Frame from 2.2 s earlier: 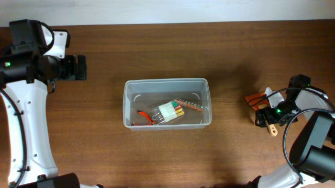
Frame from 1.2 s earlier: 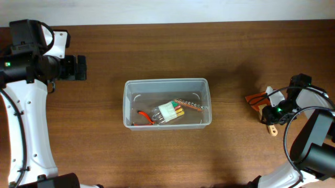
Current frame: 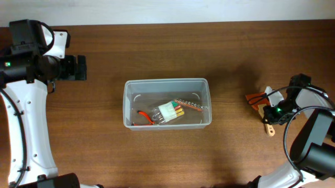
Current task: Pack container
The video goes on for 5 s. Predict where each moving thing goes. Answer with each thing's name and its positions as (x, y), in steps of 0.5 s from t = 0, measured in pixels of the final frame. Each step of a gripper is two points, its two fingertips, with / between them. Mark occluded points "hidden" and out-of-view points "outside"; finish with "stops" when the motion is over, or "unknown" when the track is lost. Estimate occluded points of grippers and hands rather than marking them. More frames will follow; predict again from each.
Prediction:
orange scraper with wooden handle: (261, 112) (253, 109) (263, 88) (214, 49) (166, 93) (173, 111) (178, 115) stops
robot's left gripper: (56, 66)/(87, 67) (56, 66)/(87, 67) (56, 66)/(87, 67) (56, 66)/(87, 67) (56, 66)/(87, 67) (56, 66)/(87, 67) (62, 39)/(93, 44) (64, 17)/(96, 24) (71, 32)/(102, 40) (67, 76)/(101, 80) (62, 97)/(95, 97)
robot's right gripper: (264, 121)/(266, 121) (258, 118)/(260, 118) (268, 94)/(270, 94) (218, 62)/(220, 60) (180, 96)/(180, 93) (181, 113)/(182, 96) (176, 66)/(189, 42) (254, 22)/(284, 10) (279, 50)/(312, 44) (242, 102)/(271, 92) (237, 114)/(265, 104)

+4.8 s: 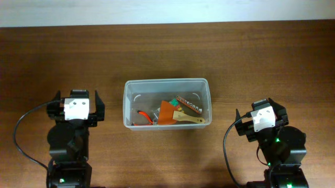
robot's left gripper: (61, 92)/(95, 92) (70, 117)/(100, 119) (74, 135)/(103, 138) (74, 135)/(103, 138) (74, 135)/(103, 138) (74, 135)/(103, 138) (74, 135)/(103, 138) (81, 130)/(110, 133) (81, 115)/(112, 117) (82, 121)/(110, 118) (82, 121)/(109, 118)
robot's right gripper: (238, 110)/(267, 100) (235, 121)/(262, 110) (236, 124)/(264, 114) (243, 122)/(275, 116) (238, 113)/(267, 112) stops

